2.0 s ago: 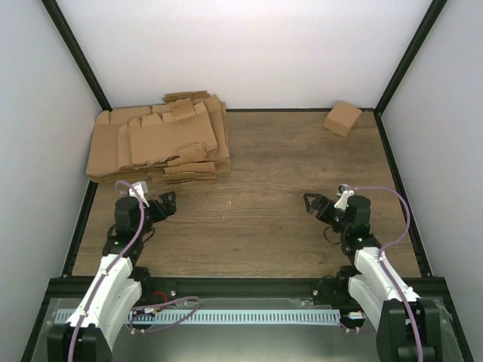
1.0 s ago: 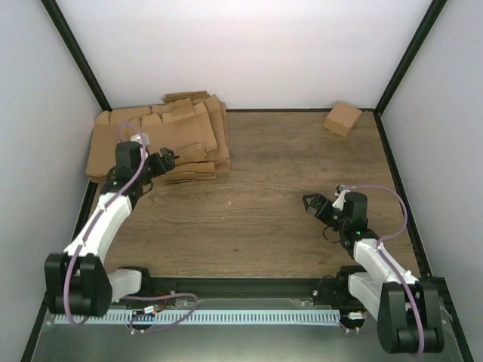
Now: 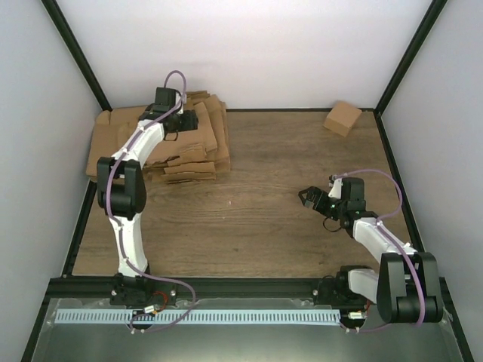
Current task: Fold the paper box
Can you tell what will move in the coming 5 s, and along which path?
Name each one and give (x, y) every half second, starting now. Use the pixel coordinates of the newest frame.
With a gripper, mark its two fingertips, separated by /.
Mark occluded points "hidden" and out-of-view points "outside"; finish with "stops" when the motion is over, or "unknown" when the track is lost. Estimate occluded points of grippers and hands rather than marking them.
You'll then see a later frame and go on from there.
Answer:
flat brown cardboard box blank: (169, 137) (169, 137) (169, 137) (169, 137) (169, 136) (167, 133) (165, 127) (159, 127) (142, 132) (129, 141) (148, 172)
robot's left gripper: (178, 122)/(194, 120) (172, 120)/(180, 106) (173, 125)/(177, 108) (175, 123)/(177, 110) (176, 115)/(176, 110) (173, 107)/(173, 106) (157, 93)/(158, 92) (143, 94)/(143, 94) (131, 101)/(132, 101) (136, 123)/(136, 123) (149, 158)/(149, 158)

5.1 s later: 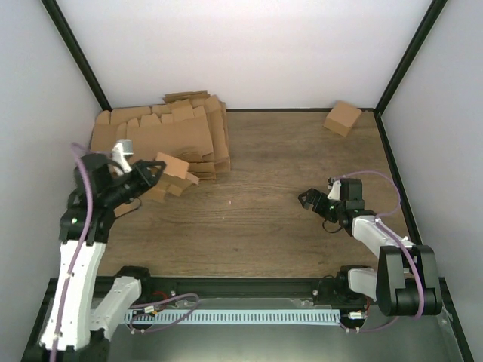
flat brown cardboard box blank: (153, 181) (172, 180) (191, 178) (192, 214) (231, 200) stops
robot's left gripper: (164, 164)/(164, 164) (230, 176)/(231, 176) (193, 178)/(194, 177) (211, 196)/(213, 196) (245, 170)/(270, 171) (198, 146)/(227, 150) (173, 173)/(202, 169) (180, 188)/(205, 185) (183, 207)/(206, 204) (187, 210)/(208, 206) (192, 218)/(210, 212)
robot's right gripper: (299, 197)/(318, 206) (299, 197)/(319, 206) (298, 190)/(316, 199) (298, 193)/(317, 203) (297, 192)/(316, 202) (294, 180)/(311, 189) (294, 175)/(311, 183) (280, 177)/(299, 181) (279, 180)/(298, 183) (262, 193)/(284, 191) (262, 196)/(282, 194)

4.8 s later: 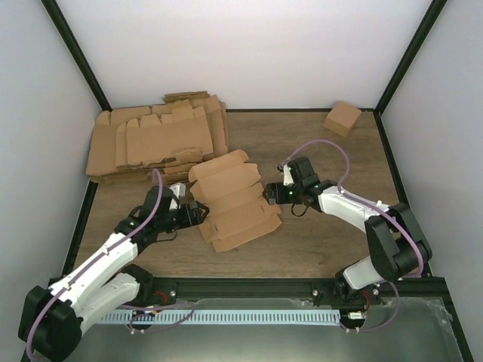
robot's left gripper: (190, 214)/(209, 210) (192, 222)/(211, 216) (190, 227)/(214, 220) (190, 228)/(215, 220) (191, 232)/(216, 226) (180, 232)/(197, 226) (182, 229)/(182, 228) (183, 222)/(186, 221) (183, 204)/(200, 197) (188, 191)/(207, 187) (199, 187)/(203, 186)
robot's right gripper: (263, 194)/(283, 192) (264, 201)/(283, 198) (276, 199)/(277, 199) (274, 192)/(275, 192) (274, 197)/(275, 196) (276, 196)/(276, 196) (280, 196)/(284, 196) (276, 196)/(294, 196) (262, 202)/(265, 202) (262, 220)/(262, 220) (265, 219)/(265, 219)

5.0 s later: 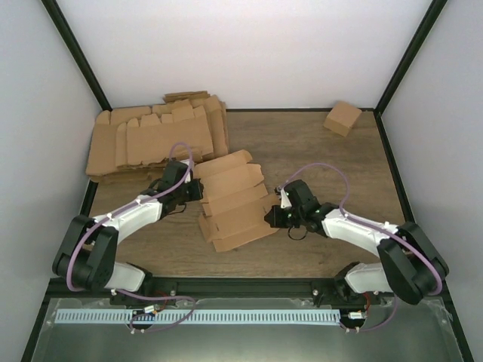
flat brown cardboard box blank: (234, 200) (226, 194) (225, 205) (225, 206) (225, 206) (223, 205) (223, 183) (213, 189) (231, 188) (228, 190) (224, 197)
robot's left gripper: (199, 187)/(203, 186) (189, 183)/(190, 182) (186, 202)/(186, 202) (186, 202)/(186, 202) (187, 204)/(187, 204) (181, 209)/(188, 203) (161, 183)/(183, 172) (133, 153)/(163, 145) (156, 150)/(185, 149) (177, 160)/(204, 161) (176, 180)/(201, 177)
robot's right gripper: (265, 218)/(265, 218) (268, 222)/(270, 223) (259, 230)/(274, 237) (259, 232)/(271, 242) (255, 230)/(264, 240) (253, 223)/(253, 223) (256, 193)/(257, 193) (248, 192)/(248, 192) (273, 190)/(273, 190) (260, 183)/(262, 182) (254, 187)/(256, 186)

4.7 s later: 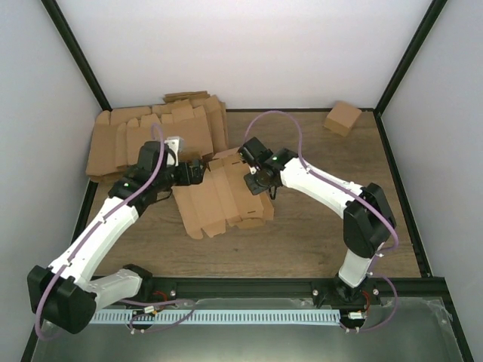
flat brown cardboard box blank: (223, 194) (226, 201) (229, 207) (234, 211) (238, 220) (237, 217) (243, 229) (244, 240) (244, 248) stops
robot's left gripper: (179, 166)/(206, 165) (171, 182)/(198, 179) (180, 177)/(200, 174) (190, 194)/(206, 191) (200, 217)/(214, 213) (194, 204)/(214, 198) (175, 182)/(199, 173) (190, 174)/(212, 170) (195, 171)/(216, 171) (222, 168)/(240, 184) (242, 185)/(251, 202)
robot's right gripper: (257, 183)/(259, 182) (255, 188)/(257, 186) (259, 190)/(261, 188) (260, 188)/(262, 187) (257, 189)/(258, 188) (248, 183)/(248, 182) (244, 194)/(244, 193) (238, 217)/(239, 213) (231, 210)/(251, 183) (255, 194)/(281, 186) (277, 200)/(298, 202)

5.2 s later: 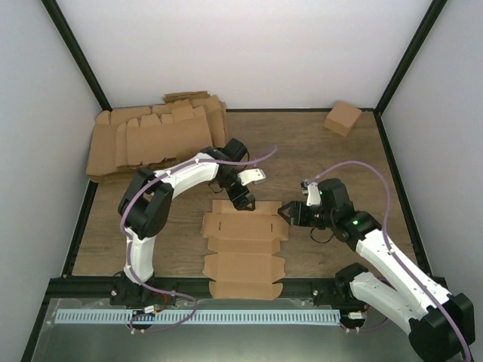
flat brown cardboard box blank: (244, 248) (244, 253) (245, 259) (257, 254) (249, 228) (254, 226) (259, 228) stops
robot's left gripper: (244, 191)/(253, 209) (243, 204)/(251, 220) (245, 212)/(249, 222) (243, 211)/(243, 211) (236, 186)/(236, 187) (236, 195)/(236, 195) (240, 193)/(240, 193) (242, 195)/(243, 195) (243, 195)/(243, 196) (244, 193)/(249, 200) (240, 181)/(263, 203)
robot's right gripper: (279, 210)/(289, 211) (279, 211)/(285, 212) (278, 212)/(284, 212) (278, 212)/(284, 212) (273, 211)/(278, 211) (262, 199)/(268, 202) (271, 184)/(277, 196) (266, 175)/(271, 187) (263, 175)/(266, 184) (263, 181)/(263, 181) (264, 186)/(264, 186)

